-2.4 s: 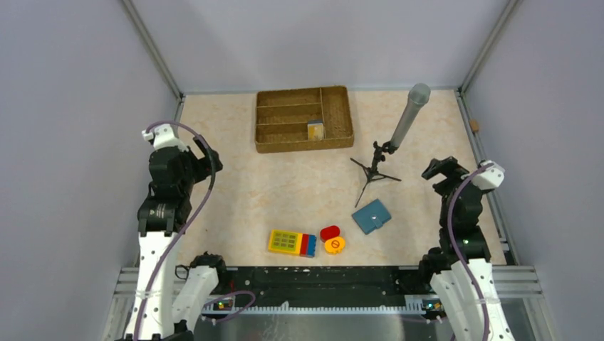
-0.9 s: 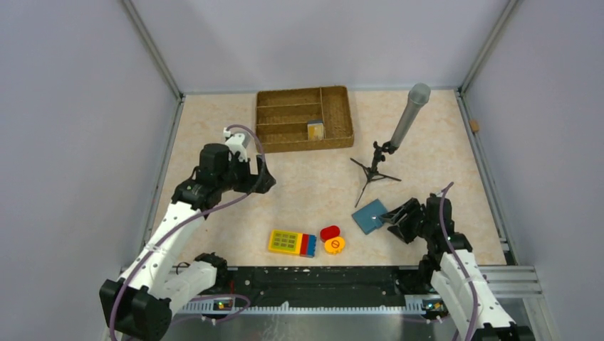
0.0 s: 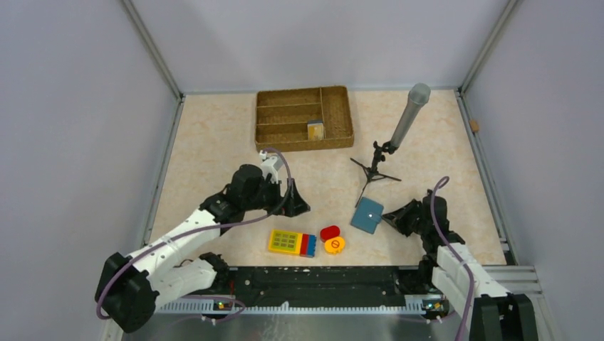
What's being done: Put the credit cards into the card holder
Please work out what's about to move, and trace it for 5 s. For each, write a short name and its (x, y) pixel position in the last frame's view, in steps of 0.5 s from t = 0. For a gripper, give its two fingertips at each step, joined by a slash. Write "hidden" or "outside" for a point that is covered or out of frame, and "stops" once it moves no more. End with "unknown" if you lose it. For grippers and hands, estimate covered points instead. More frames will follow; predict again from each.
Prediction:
blue card holder: (367, 215) (365, 216) (365, 216) (365, 217) (366, 216) (351, 207) (321, 193) (314, 195) (312, 200) (310, 204) (308, 208)
robot's left gripper: (290, 204)/(309, 207) (330, 206)/(346, 207) (344, 210)/(357, 211) (355, 219)/(361, 220) (359, 220)/(359, 220) (346, 208)/(346, 208) (307, 192)/(307, 192) (305, 197)/(305, 197) (302, 194)/(311, 204) (309, 200)/(309, 200) (306, 206)/(306, 206)
robot's right gripper: (383, 216)/(383, 216) (380, 224)/(380, 224) (379, 221)/(381, 224) (378, 219)/(381, 222) (378, 217)/(381, 221) (366, 202)/(376, 207) (329, 200)/(340, 195) (322, 188)/(332, 183) (321, 187)/(321, 186) (319, 196)/(320, 192) (324, 197)/(329, 188)

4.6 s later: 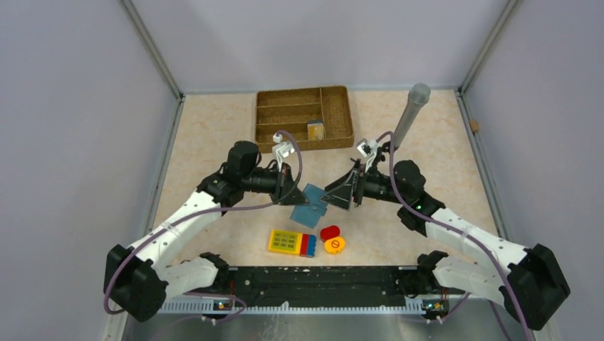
blue card holder: (310, 205) (307, 209) (305, 214) (304, 217) (301, 212) (296, 205) (296, 201) (296, 201) (297, 204) (300, 202) (304, 199)
robot's left gripper: (309, 201)/(309, 201) (307, 209)/(307, 209) (308, 209)/(308, 209) (306, 213)/(306, 213) (303, 201)/(303, 201) (293, 198)/(293, 198) (293, 197)/(293, 197) (287, 201)/(295, 198) (281, 202)/(302, 199) (286, 204)/(309, 205) (282, 203)/(305, 203)
robot's right gripper: (319, 196)/(324, 188) (317, 208)/(321, 201) (311, 223)/(313, 216) (309, 223)/(309, 223) (306, 229)/(310, 216) (311, 207)/(325, 205) (301, 199)/(312, 198) (313, 199)/(313, 199) (311, 197)/(311, 197) stops

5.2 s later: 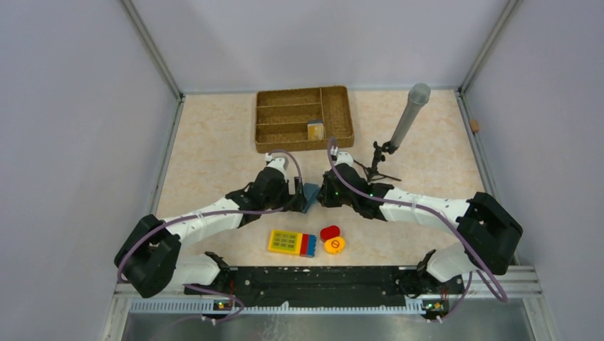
blue card holder: (306, 198) (306, 198) (307, 197) (311, 196) (316, 195) (322, 195) (326, 194) (321, 199) (315, 203) (310, 204) (310, 204)
robot's left gripper: (282, 201)/(306, 202) (284, 200)/(307, 203) (284, 200)/(307, 206) (278, 196)/(302, 201) (282, 185)/(303, 189) (297, 179)/(311, 185) (315, 181)/(321, 184) (308, 191)/(308, 191) (298, 204)/(298, 204) stops
robot's right gripper: (317, 196)/(317, 196) (318, 197)/(318, 197) (318, 197)/(318, 197) (320, 199)/(320, 199) (326, 207)/(326, 207) (332, 212)/(332, 212) (340, 212)/(340, 212) (350, 209)/(350, 209) (341, 201)/(349, 201) (321, 204)/(323, 204) (315, 204)/(320, 205)

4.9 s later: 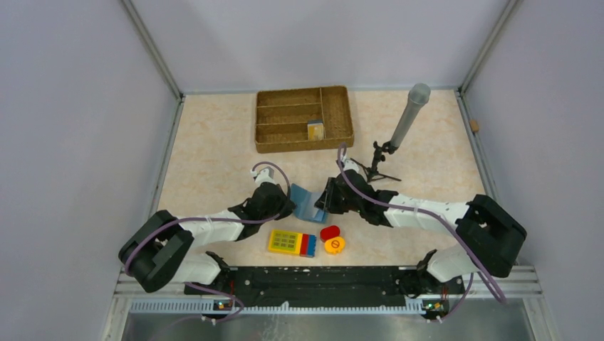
robot's left gripper: (296, 205)/(296, 205) (295, 205)/(295, 205) (295, 206)/(295, 206) (295, 206)/(295, 206) (295, 206)/(295, 206) (285, 209)/(296, 205) (279, 213)/(297, 210) (282, 209)/(303, 210) (284, 206)/(298, 208) (291, 205)/(291, 205) (293, 210)/(293, 210)
robot's right gripper: (316, 204)/(319, 204) (315, 206)/(320, 207) (318, 208)/(323, 209) (314, 207)/(318, 208) (303, 201)/(305, 201) (295, 197)/(299, 198) (292, 196)/(299, 196) (293, 196)/(300, 196) (291, 193)/(298, 194) (300, 188)/(312, 188) (319, 201)/(333, 200)

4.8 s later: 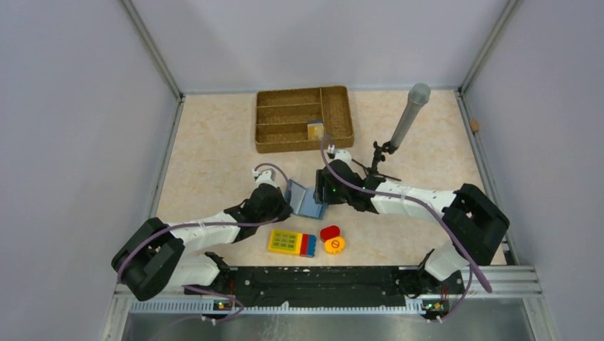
blue card holder: (306, 201) (306, 202) (312, 199) (314, 199) (316, 199) stops
gold credit card: (315, 131) (315, 131) (315, 131) (315, 131) (315, 131) (315, 131) (315, 129) (312, 128) (308, 128) (305, 126) (302, 119)
robot's left gripper: (292, 209)/(292, 209) (291, 212)/(293, 212) (278, 206)/(292, 200) (278, 166)/(301, 164) (286, 127)/(306, 127) (296, 129)/(314, 131) (305, 129)/(314, 131) (305, 130)/(310, 131) (302, 130)/(304, 130) (300, 128)/(300, 128) (298, 120)/(298, 120)
robot's right gripper: (315, 195)/(330, 195) (331, 202)/(334, 202) (336, 203)/(339, 203) (328, 195)/(344, 192) (325, 186)/(338, 185) (326, 186)/(340, 185) stops

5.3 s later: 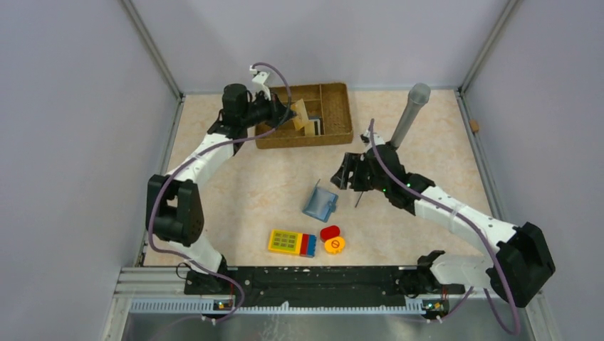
gold credit card: (299, 114) (316, 174) (323, 193) (330, 195) (339, 201) (345, 200) (348, 199) (344, 200) (335, 202) stops
robot's left gripper: (296, 113)/(296, 113) (312, 169)/(312, 169) (319, 187)/(319, 187) (319, 188)/(320, 188) (305, 200)/(326, 210) (303, 203)/(326, 215) (307, 203)/(321, 210) (310, 204)/(310, 204) (311, 208)/(311, 208) (306, 209)/(307, 209) (286, 208)/(297, 207)
robot's right gripper: (333, 178)/(349, 179) (336, 177)/(347, 175) (328, 197)/(333, 196) (325, 196)/(325, 196) (343, 205)/(343, 205) (350, 204)/(350, 204) (350, 203)/(350, 203) (350, 203)/(350, 203) (333, 205)/(333, 205) stops

